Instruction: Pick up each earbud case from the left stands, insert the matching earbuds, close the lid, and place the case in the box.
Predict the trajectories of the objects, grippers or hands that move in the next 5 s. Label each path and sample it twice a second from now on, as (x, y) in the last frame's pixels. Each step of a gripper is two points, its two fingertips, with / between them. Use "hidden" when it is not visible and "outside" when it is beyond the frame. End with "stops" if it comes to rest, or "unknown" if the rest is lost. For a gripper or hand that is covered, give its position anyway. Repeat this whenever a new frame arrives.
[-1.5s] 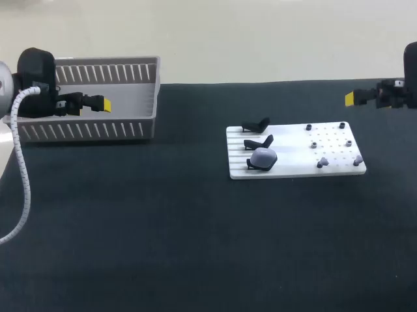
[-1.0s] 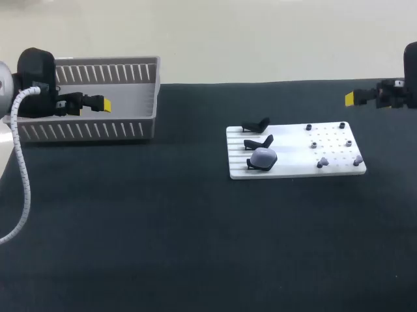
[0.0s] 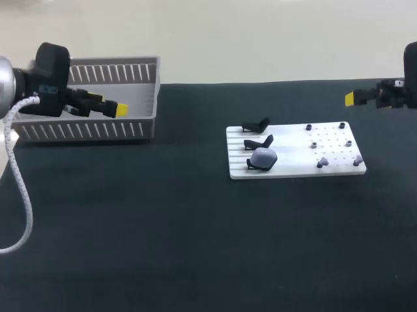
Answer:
robot's left gripper: (101, 102)/(125, 112) (132, 100)/(140, 125) (151, 101)/(148, 132) (155, 102)/(149, 131) (186, 122)/(180, 151) (206, 134)/(201, 164) (224, 142)/(221, 171) (233, 144)/(231, 169) (242, 150)/(240, 173) (249, 150)/(247, 171) (251, 155)/(250, 171)

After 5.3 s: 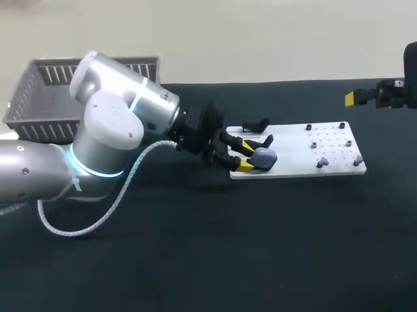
lavender earbud case: (263, 158) (263, 158) (263, 158) (264, 158) (263, 153) (262, 143) (258, 135) (253, 126) (252, 124) stops
robot's left gripper: (252, 155)/(251, 170) (255, 157)/(255, 169) (257, 156)/(257, 168) (258, 157)/(258, 168) (260, 158)/(259, 167) (257, 142)/(256, 152) (249, 124)/(248, 134) (248, 119)/(248, 130) (249, 126)/(249, 136) stops
robot's right gripper: (348, 102)/(377, 105) (348, 102)/(377, 105) (348, 102)/(377, 105) (348, 102)/(377, 105) (348, 102)/(377, 105) (348, 102)/(377, 105) (348, 102)/(377, 105) (348, 102)/(377, 105) (348, 102)/(377, 105) (348, 102)/(377, 105) (337, 107)/(366, 105)

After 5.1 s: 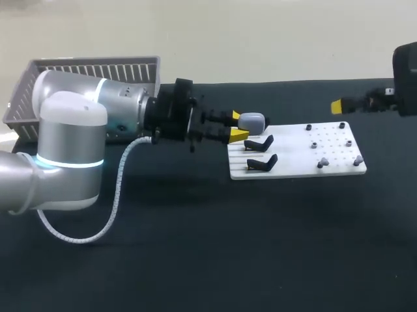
robot's right gripper: (334, 110)/(362, 108) (304, 127)/(332, 119) (276, 140)/(304, 131) (262, 138)/(288, 130) (257, 133)/(282, 126) (256, 131)/(281, 125) (256, 130)/(281, 124) (258, 126)/(283, 121) (268, 119)/(295, 110) (309, 135)/(339, 128) (339, 152)/(374, 140)

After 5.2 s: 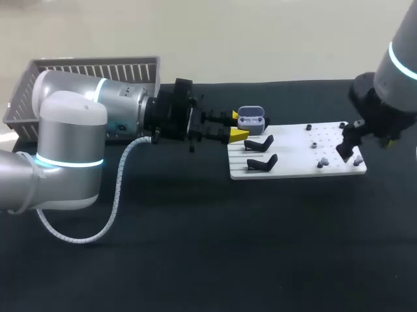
lavender earbud: (358, 160) (358, 160) (358, 160) (358, 160) (358, 160) (358, 160) (359, 160) (358, 156) (356, 150) (344, 143) (331, 136)
robot's right gripper: (346, 159)/(382, 145) (350, 165)/(379, 153) (352, 161)/(372, 156) (352, 163)/(368, 160) (353, 164)/(366, 161) (355, 164)/(366, 161) (355, 163)/(367, 161) (357, 162)/(365, 160) (351, 154)/(360, 153) (352, 151)/(361, 150) (330, 138)/(339, 139)

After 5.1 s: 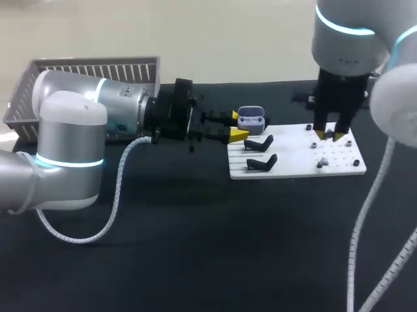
lavender earbud: (328, 135) (310, 120) (287, 112) (254, 116) (254, 116) (255, 113) (254, 113) (254, 114) (254, 116) stops
robot's right gripper: (324, 137)/(333, 138) (307, 124)/(316, 125) (283, 114)/(291, 118) (256, 122)/(262, 126) (254, 116)/(260, 120) (258, 116)/(264, 120) (256, 112)/(262, 116) (255, 114)/(261, 117) (256, 114)/(262, 118) (257, 118)/(263, 121) (244, 114)/(265, 125)

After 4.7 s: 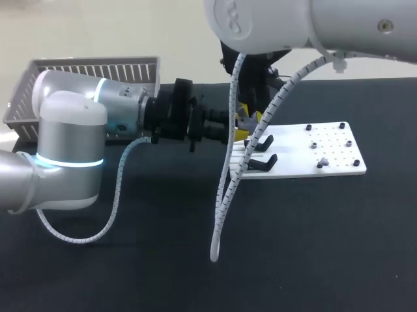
robot's right gripper: (255, 117)/(261, 121) (242, 111)/(277, 125) (281, 121)/(319, 140) (313, 119)/(356, 144) (316, 119)/(359, 145) (313, 140)/(359, 154) (311, 146)/(354, 159) (318, 156)/(344, 165) (321, 157)/(339, 163) (319, 159)/(335, 165) (319, 161)/(332, 166)

